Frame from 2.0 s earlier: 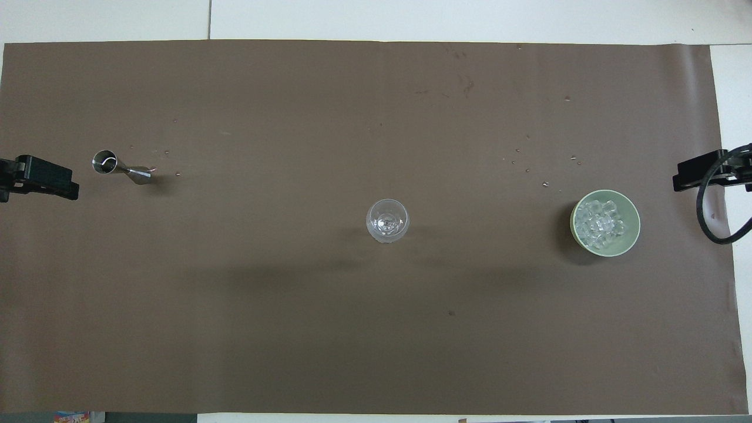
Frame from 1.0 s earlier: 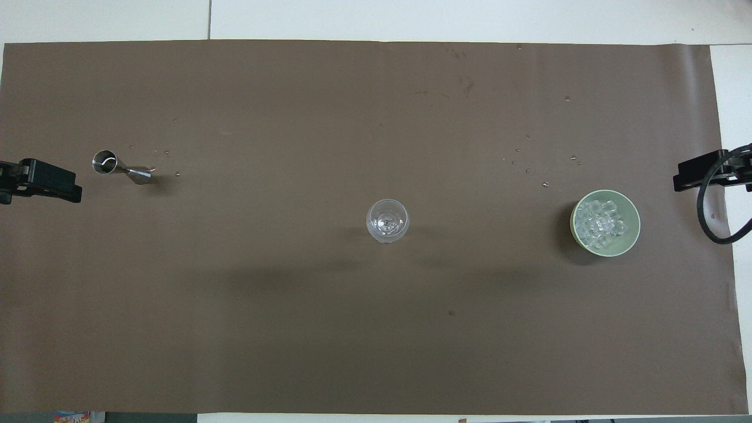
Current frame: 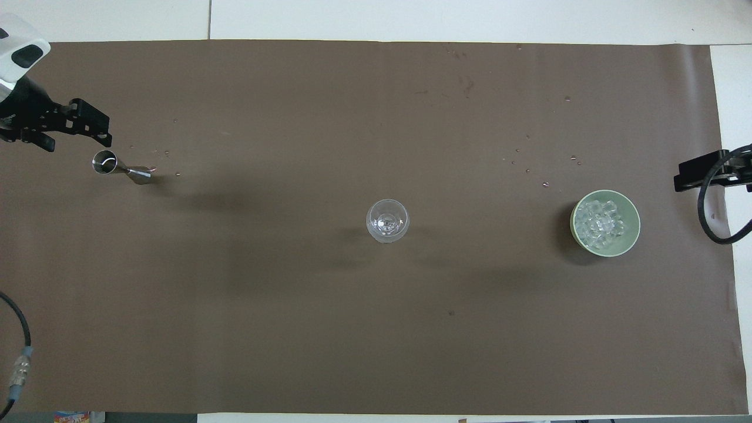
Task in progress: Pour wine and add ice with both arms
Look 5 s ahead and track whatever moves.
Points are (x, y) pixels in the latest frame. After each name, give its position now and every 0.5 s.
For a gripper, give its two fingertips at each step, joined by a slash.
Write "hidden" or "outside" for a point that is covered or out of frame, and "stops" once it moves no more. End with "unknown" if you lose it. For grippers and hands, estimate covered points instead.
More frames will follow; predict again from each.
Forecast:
robot's left gripper: (106, 141)/(52, 146) (118, 128)/(68, 134) (95, 125)/(62, 160) (68, 113)/(61, 160) (70, 143)/(73, 186) (89, 164)/(100, 202) (106, 164)/(117, 204) (118, 157)/(134, 194) (116, 159)/(135, 194) (121, 157)/(139, 192) (131, 166)/(137, 178)

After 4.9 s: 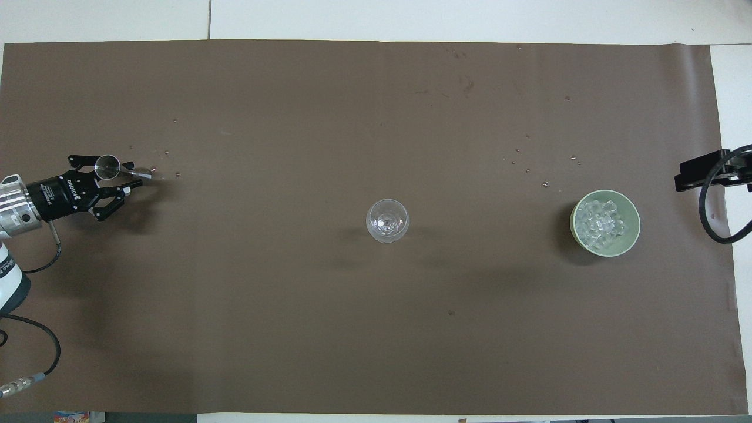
steel jigger: (122, 170) (119, 166) (127, 145) (203, 143) (299, 156) (332, 185) (357, 205) (362, 209) stops
robot's left gripper: (131, 164)/(139, 181) (122, 162)/(127, 171) (136, 139)/(141, 149) (215, 141)/(218, 152) (306, 156)/(309, 168) (340, 187)/(341, 199) (345, 198)/(346, 209) (348, 199)/(348, 211) (347, 197)/(346, 209) (349, 199)/(346, 211) (342, 192)/(338, 203)

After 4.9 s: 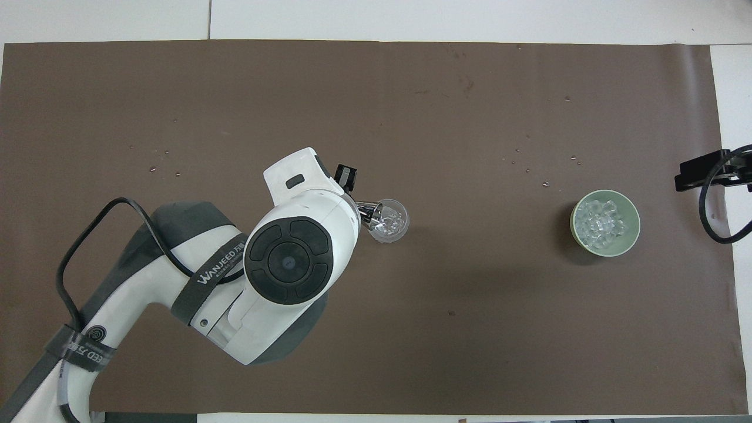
steel jigger: (362, 213) (363, 212) (364, 210) (365, 210) (367, 210) (341, 190) (263, 154) (170, 140) (125, 140) (118, 151) (122, 168)
robot's left gripper: (344, 194)/(340, 206) (345, 195)/(341, 206) (349, 192)/(344, 203) (348, 191)/(343, 202) (348, 193)/(345, 205) (323, 180)/(323, 193) (251, 148)/(252, 160) (170, 137)/(175, 148) (130, 136)/(137, 144) (121, 145)/(130, 151) (127, 164)/(135, 169)
robot's right gripper: (750, 183)/(682, 183) (750, 183)/(682, 183) (750, 183)/(682, 183) (750, 183)/(682, 183) (750, 183)/(682, 183) (750, 183)/(682, 183) (750, 183)/(682, 183) (747, 186)/(680, 186) (700, 187)/(641, 191) (652, 188)/(602, 195) (639, 193)/(592, 202)

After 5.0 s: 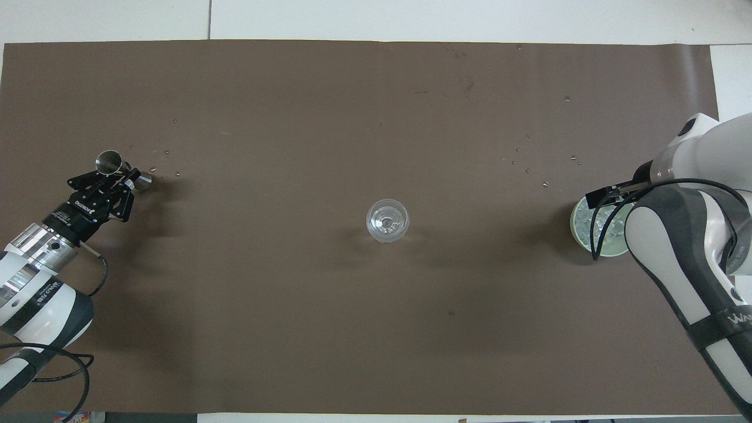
clear ice cube: (599, 224) (599, 224) (599, 224) (599, 224) (599, 224) (599, 224) (599, 224) (599, 224) (599, 224) (603, 221) (606, 196)
robot's left gripper: (127, 165)/(135, 170) (130, 172)/(142, 179) (121, 176)/(153, 200) (110, 193)/(134, 228) (86, 190)/(90, 234) (67, 155)/(53, 200) (91, 132)/(53, 170) (103, 144)/(52, 168) (62, 171)/outside (65, 179)/outside (65, 191)/outside
robot's right gripper: (638, 194)/(591, 203) (633, 200)/(595, 209) (628, 208)/(593, 216) (621, 211)/(594, 219) (618, 215)/(593, 222) (620, 217)/(597, 224) (617, 218)/(599, 224) (614, 219)/(598, 224) (610, 220)/(600, 223) (613, 218)/(603, 221) (628, 195)/(617, 198)

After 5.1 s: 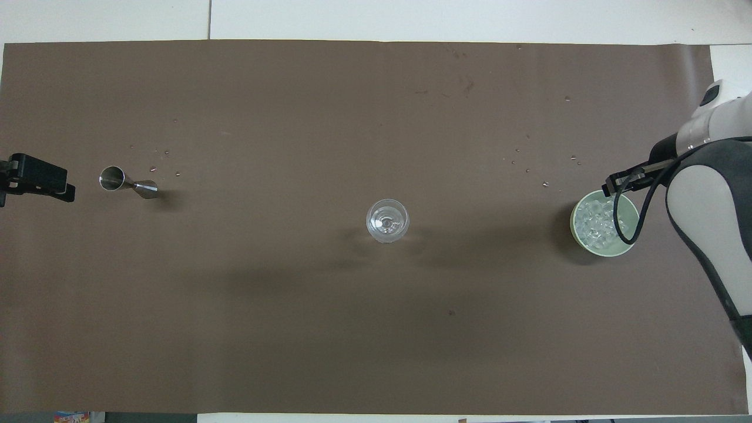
clear ice cube: (606, 189) (502, 157) hidden hidden hidden hidden hidden hidden hidden (388, 223) (388, 223)
robot's right gripper: (620, 187)/(608, 191) (516, 175)/(501, 176) (409, 196)/(394, 196) (397, 202)/(383, 202) (399, 213)/(386, 213) (391, 221)/(378, 222) (392, 221)/(378, 222) (396, 220)/(378, 220) (406, 218)/(376, 219) (459, 192)/(428, 194) (594, 181)/(555, 185)

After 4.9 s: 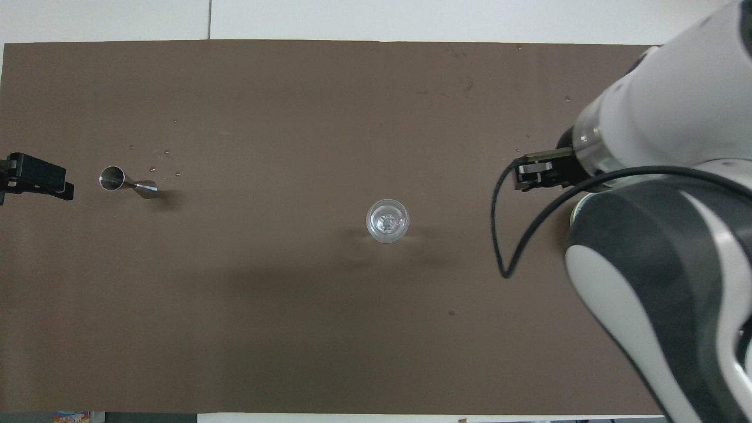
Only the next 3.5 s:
robot's right gripper: (561, 180)/(524, 184) (704, 169)/(631, 181) outside/(678, 180) (750, 183)/(679, 188) (750, 180)/(679, 185) outside/(695, 180) outside/(697, 187) (750, 189)/(682, 192)

